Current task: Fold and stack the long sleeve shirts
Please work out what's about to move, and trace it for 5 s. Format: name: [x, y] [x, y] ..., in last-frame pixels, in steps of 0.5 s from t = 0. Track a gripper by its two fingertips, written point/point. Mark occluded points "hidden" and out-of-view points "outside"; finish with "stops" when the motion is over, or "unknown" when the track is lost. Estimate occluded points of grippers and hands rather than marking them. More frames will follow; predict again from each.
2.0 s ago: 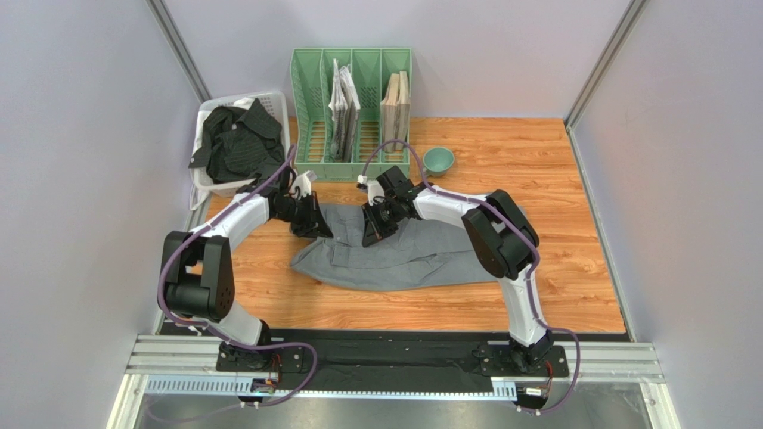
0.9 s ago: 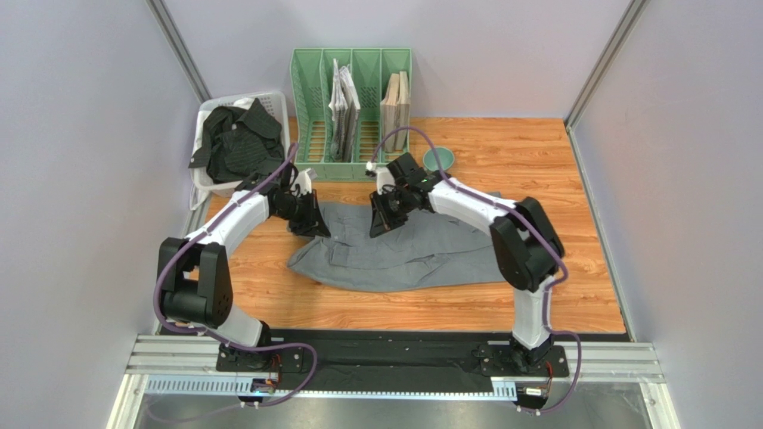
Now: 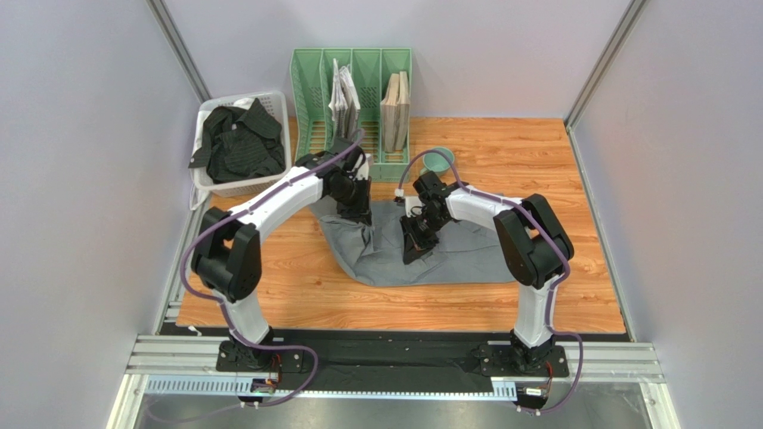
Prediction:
grey long sleeve shirt: [427, 242] [436, 242] [431, 241] [432, 241] [432, 242] [432, 242] [432, 242] [433, 242] [436, 241] [454, 238] [461, 235]
robot's left gripper: [371, 224]/[371, 224] [392, 229]/[401, 230] [345, 213]/[360, 219] [342, 241]/[353, 243] [364, 214]/[376, 220] [323, 199]/[339, 214] [340, 187]/[347, 209] [375, 200]/[375, 200] [376, 206]/[386, 210] [332, 184]/[346, 207] [371, 199]/[375, 215]
robot's right gripper: [405, 262]/[405, 262] [411, 248]/[412, 248] [412, 229]/[415, 229] [404, 218]/[408, 218] [422, 226]/[427, 226] [432, 250]/[436, 249] [434, 247]/[438, 246] [438, 247]/[442, 246] [447, 246]/[451, 245] [486, 244]/[489, 242] [476, 207]/[481, 205]

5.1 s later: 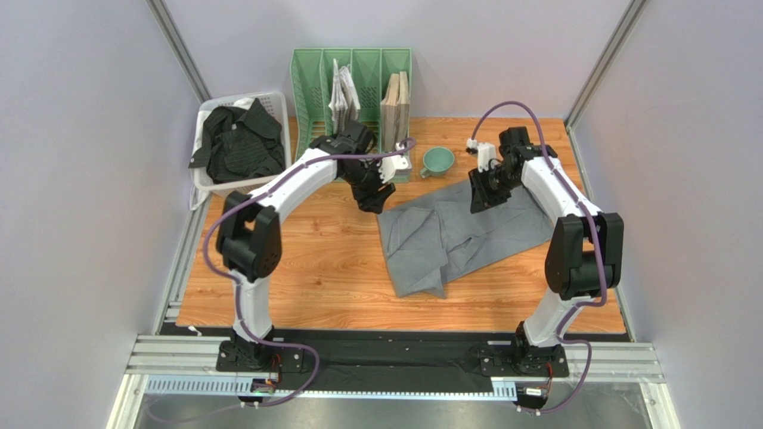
grey long sleeve shirt: [461, 235] [461, 235] [461, 235] [457, 237] [448, 243] [440, 250] stops
robot's left gripper: [376, 198]/[381, 212] [382, 252]/[383, 253] [377, 251]/[378, 254] [392, 220]/[394, 225] [370, 261]/[372, 266] [429, 254]/[417, 272] [460, 290]/[437, 304] [443, 305]/[440, 307] [425, 304]/[425, 304] [422, 298]/[422, 298] [407, 297]/[402, 310]
robot's right gripper: [473, 212]/[477, 211] [490, 234]/[494, 234] [486, 240]/[490, 240] [482, 235]/[491, 236] [488, 252]/[494, 249] [482, 252]/[485, 252] [481, 256]/[491, 255] [477, 282]/[486, 279] [454, 293]/[464, 289] [449, 261]/[458, 256] [426, 274]/[429, 273]

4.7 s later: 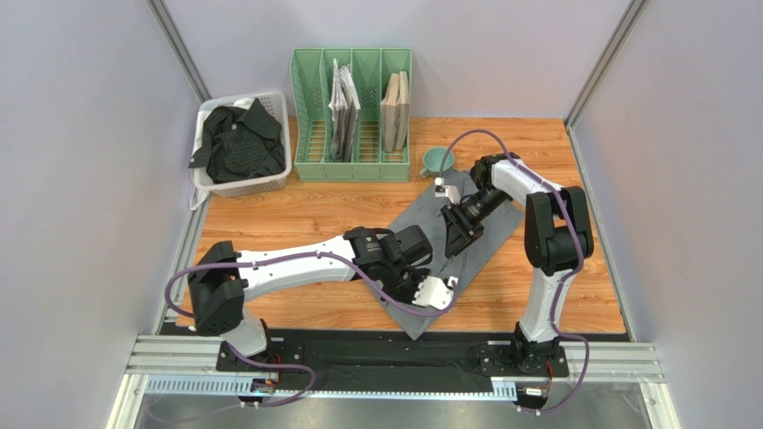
grey long sleeve shirt: [440, 250] [440, 250] [440, 250] [438, 250] [435, 274] [411, 287] [380, 281] [372, 279] stops
robot's left gripper: [411, 301]/[410, 303] [395, 281]/[391, 300] [389, 268]/[382, 295] [408, 241]/[401, 259] [390, 295]/[384, 307] [380, 320]/[370, 339] [348, 263]/[352, 298] [389, 270]/[387, 296] [415, 285]/[411, 304] [417, 292]/[413, 310] [414, 308]/[414, 308]
robot's right gripper: [447, 257]/[452, 255] [414, 283]/[417, 283] [425, 263]/[432, 262] [462, 258]/[473, 257] [470, 269]/[478, 268] [442, 280]/[448, 274] [393, 250]/[398, 241] [448, 236]/[461, 239] [458, 251]/[472, 266] stops

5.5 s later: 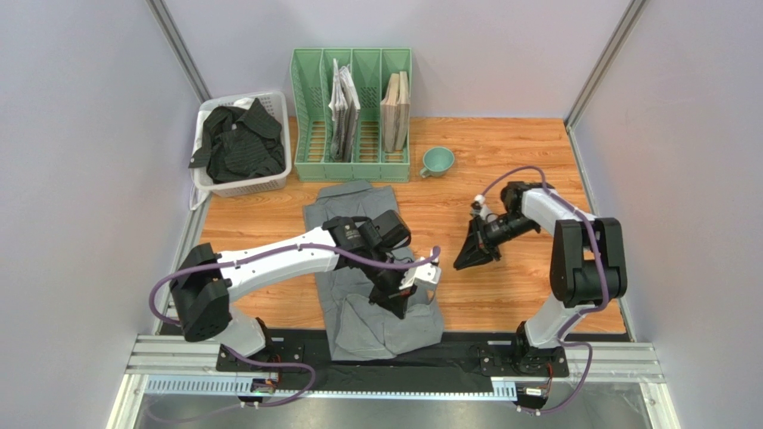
grey long sleeve shirt: [370, 276] [370, 276] [371, 276] [371, 279] [373, 284] [374, 287] [376, 299] [376, 306] stops
robot's left gripper: [404, 318]/[404, 318] [399, 348]/[390, 368] [349, 257]/[356, 277] [314, 227]/[328, 238] [309, 236]/[321, 250] [344, 285]/[341, 300] [370, 346]/[360, 356] [376, 352]/[362, 364] [383, 335]/[361, 371] [401, 374]/[371, 401] [404, 384]/[369, 404]
robot's right gripper: [454, 266]/[455, 267] [409, 321]/[409, 321] [395, 293]/[399, 290] [395, 345]/[396, 342] [430, 384]/[414, 356] [437, 278]/[441, 269] [458, 277]/[463, 271] [467, 296]/[469, 290] [426, 322]/[426, 316] [406, 301]/[406, 296] [442, 321]/[439, 295]

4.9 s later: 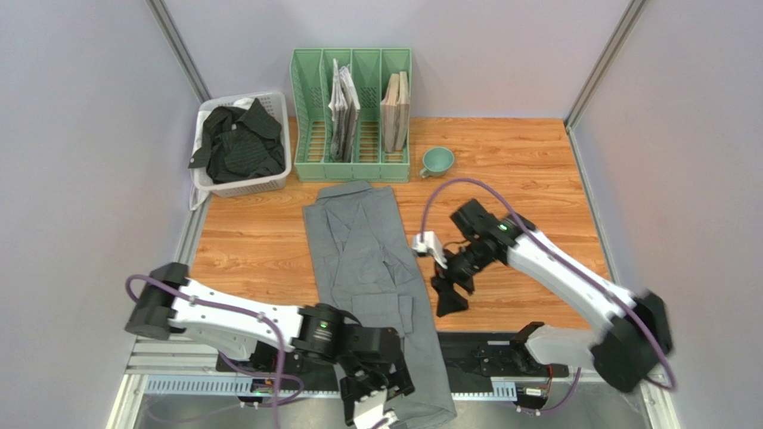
grey long sleeve shirt: [376, 307] [376, 307] [376, 307] [374, 303] [368, 282] [366, 267] [365, 258] [367, 256] [363, 254] stops
robot's left gripper: [407, 385]/[372, 404] [375, 413]/[341, 427] [371, 406]/[343, 416] [361, 413]/[357, 414] [368, 352]/[368, 352] [350, 302]/[350, 302] [338, 270]/[338, 270] [333, 262]/[333, 262] [319, 244]/[321, 249] [298, 238]/[313, 249] [309, 259]/[312, 275]
robot's right gripper: [438, 316]/[437, 294] [475, 399]/[446, 376] [468, 398]/[441, 384] [435, 403]/[429, 400] [417, 346]/[417, 346] [407, 294]/[407, 294] [391, 255]/[391, 255] [386, 243]/[386, 243] [390, 234]/[393, 220] [391, 254]/[394, 247] [388, 288]/[390, 286]

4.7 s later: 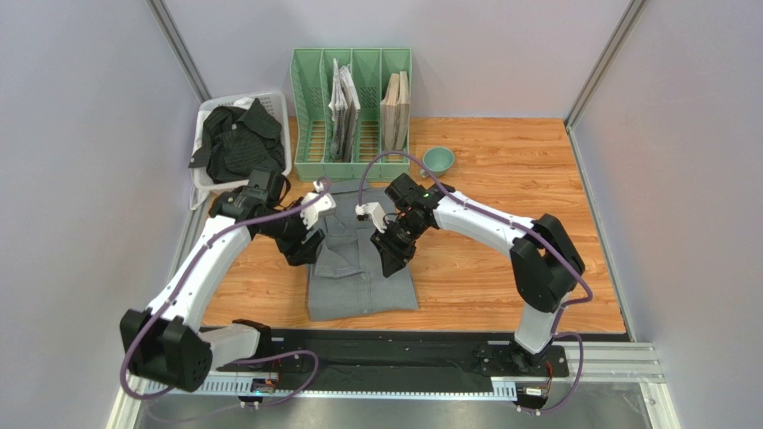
robot's left gripper: [306, 241]/[316, 261] [315, 264]/[318, 278] [303, 209]/[319, 219] [311, 241]/[323, 247] [312, 260]/[312, 260] [309, 253]/[319, 258] [314, 253]/[322, 256] [321, 257]/[323, 258] [318, 263]/[318, 263] [316, 262]/[325, 265] [322, 266]/[322, 266]
robot's right gripper: [386, 276]/[387, 272] [384, 287]/[386, 285] [394, 259]/[399, 255] [387, 240]/[392, 235] [374, 220]/[380, 215] [377, 225]/[382, 221] [382, 227]/[387, 223] [387, 231]/[392, 226] [391, 229]/[396, 225] stops

